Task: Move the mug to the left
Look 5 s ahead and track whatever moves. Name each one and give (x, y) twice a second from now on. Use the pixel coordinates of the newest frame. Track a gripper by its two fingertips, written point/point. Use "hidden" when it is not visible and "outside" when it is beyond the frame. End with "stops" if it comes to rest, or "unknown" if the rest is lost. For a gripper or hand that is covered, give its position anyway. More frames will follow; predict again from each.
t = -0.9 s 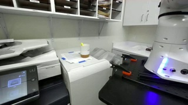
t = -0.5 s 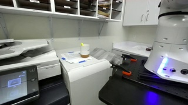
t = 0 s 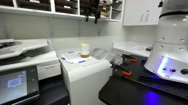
white mug with brown base: (85, 51) (85, 51) (85, 51) (85, 51) (85, 51) (85, 51) (85, 51) (82, 51) (78, 52) (74, 54) (73, 55)
yellow highlighter: (85, 49) (85, 49) (85, 49) (85, 49) (85, 49) (85, 49) (85, 49) (82, 50) (78, 51) (73, 52) (72, 53)
gripper: (95, 23)/(87, 21) (98, 34)/(89, 34) (97, 40)/(88, 41) (96, 41)/(86, 42) (95, 43)/(86, 44) (94, 46)/(86, 47) (90, 48)/(88, 48) (89, 47)/(88, 48) (84, 48)/(83, 48) (79, 50)/(78, 50) (79, 50)/(77, 50)

